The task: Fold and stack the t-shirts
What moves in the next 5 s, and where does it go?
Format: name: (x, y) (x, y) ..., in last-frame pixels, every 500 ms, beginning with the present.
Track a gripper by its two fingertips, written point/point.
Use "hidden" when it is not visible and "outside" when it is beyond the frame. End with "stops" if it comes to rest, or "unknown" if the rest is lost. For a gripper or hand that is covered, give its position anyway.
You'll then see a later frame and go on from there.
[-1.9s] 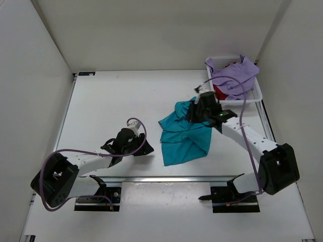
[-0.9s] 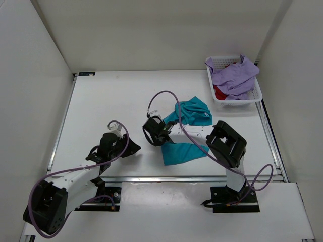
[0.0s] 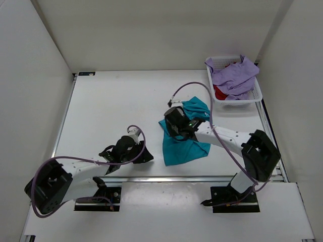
teal t-shirt: (186, 133) (186, 133) (187, 133) (188, 133) (185, 129) (180, 122) (175, 116) (160, 95) (147, 62) (157, 108) (159, 117)
robot's left gripper: (148, 157)/(153, 157) (154, 160)/(160, 160) (162, 165)/(168, 165) (167, 164)/(170, 163) (163, 154)/(163, 154) (113, 95)/(113, 95) (104, 83)/(104, 83) (101, 59)/(101, 59) (80, 46)/(80, 46) (105, 138)/(105, 138) (105, 139)/(105, 139)
robot's right gripper: (170, 130)/(173, 130) (175, 136)/(176, 135) (208, 122)/(210, 123) (210, 131)/(211, 131) (210, 131)/(212, 131) (232, 87)/(234, 88) (226, 52)/(228, 53) (213, 41)/(215, 42) (223, 40)/(225, 41) (205, 139)/(206, 140) (210, 144)/(211, 144)

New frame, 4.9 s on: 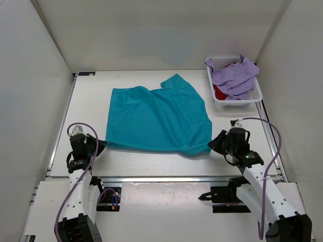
teal t-shirt: (159, 117) (159, 114) (159, 110) (158, 108) (158, 108) (158, 108) (157, 109) (156, 109) (157, 110) (159, 116) (161, 122)
robot's left gripper: (105, 142)/(105, 142) (107, 132)/(107, 132) (107, 120)/(107, 120) (105, 118)/(108, 114) (107, 139)/(111, 134) (110, 135)/(111, 133) (110, 133)/(110, 133) (106, 135)/(106, 135) (107, 135)/(107, 135) (107, 139)/(107, 139) (104, 146)/(108, 141)
robot's right gripper: (209, 144)/(210, 144) (205, 122)/(207, 122) (200, 103)/(202, 104) (196, 97)/(202, 100) (205, 125)/(208, 127) (209, 127)/(213, 131) (211, 127)/(212, 128) (207, 127)/(211, 131) (208, 128)/(208, 128) (215, 139)/(216, 140) (214, 137)/(220, 142)

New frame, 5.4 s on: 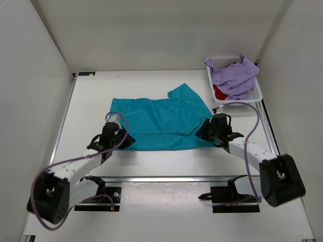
teal t-shirt: (161, 122) (161, 122) (161, 122) (161, 122) (161, 121) (161, 125) (161, 129) stops
robot's left gripper: (134, 140)/(134, 140) (136, 139)/(136, 139) (134, 140)/(134, 140) (133, 140)/(134, 140) (135, 141)/(136, 141) (131, 144)/(131, 144) (128, 145)/(131, 144) (113, 109)/(116, 106) (108, 109)/(112, 105) (110, 106)/(112, 105) (111, 109)/(111, 109)
robot's right gripper: (196, 134)/(198, 134) (186, 131)/(190, 132) (186, 134)/(190, 135) (182, 127)/(183, 128) (180, 120)/(183, 121) (189, 140)/(191, 140) (191, 145)/(194, 146) (185, 142)/(186, 142) (184, 143)/(185, 143) (185, 141)/(186, 141) (185, 110)/(188, 111)

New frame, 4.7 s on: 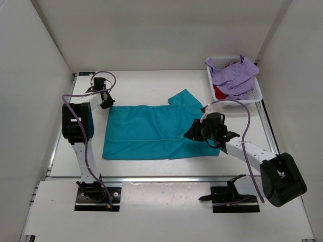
teal t-shirt: (161, 130) (161, 130) (161, 130) (161, 130) (161, 130) (161, 131) (161, 133) (161, 137) (161, 140) stops
robot's left gripper: (111, 106)/(111, 106) (113, 107)/(113, 107) (118, 107)/(118, 107) (117, 106)/(117, 106) (118, 106)/(118, 106) (119, 107)/(119, 107) (110, 110)/(110, 110) (104, 110)/(104, 110) (104, 128)/(104, 128) (110, 118)/(111, 116) (122, 129)/(124, 128)
robot's right gripper: (184, 135)/(187, 135) (186, 92)/(190, 93) (185, 88)/(190, 89) (184, 89)/(188, 90) (185, 90)/(187, 90) (193, 90)/(194, 90) (202, 113)/(204, 113) (208, 123)/(209, 123) (209, 142)/(211, 142) (199, 136)/(202, 137) (183, 140)/(188, 139)

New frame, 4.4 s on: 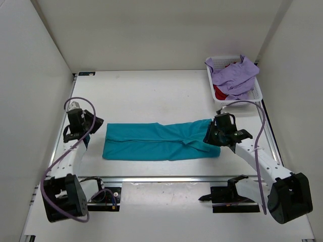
robot's left gripper: (101, 122)/(103, 120) (122, 130)/(124, 129) (123, 128)/(125, 127) (123, 127)/(124, 126) (123, 127)/(124, 126) (123, 127)/(125, 127) (124, 128)/(125, 127) (122, 129)/(123, 128) (125, 128)/(126, 128) (115, 134)/(115, 134) (110, 141)/(110, 141)
robot's right gripper: (204, 140)/(209, 141) (184, 140)/(189, 139) (182, 142)/(187, 142) (184, 145)/(185, 145) (183, 147)/(187, 147) (182, 148)/(187, 148) (185, 148)/(186, 147) (181, 153)/(183, 152) (183, 141)/(184, 141) (192, 136)/(193, 137) (195, 139)/(196, 140)

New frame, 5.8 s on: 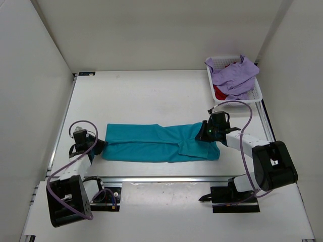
teal t-shirt: (161, 143) (161, 139) (148, 118) (149, 117) (148, 117) (151, 117) (162, 119) (164, 120) stops
robot's left gripper: (106, 143)/(106, 143) (120, 131)/(120, 131) (125, 140)/(125, 140) (137, 144)/(137, 144) (137, 138)/(137, 138) (134, 136)/(134, 136) (141, 148)/(142, 147) (136, 157)/(143, 156) (144, 159)/(144, 159) (142, 171)/(142, 171) (146, 141)/(146, 141)
robot's right gripper: (195, 138)/(196, 138) (187, 122)/(188, 122) (164, 88)/(165, 88) (164, 96)/(165, 96) (158, 136)/(163, 136) (151, 136)/(152, 136) (183, 133)/(186, 135) (180, 162)/(186, 163) (180, 161)/(181, 161) (185, 173)/(186, 173) (185, 143)/(186, 143)

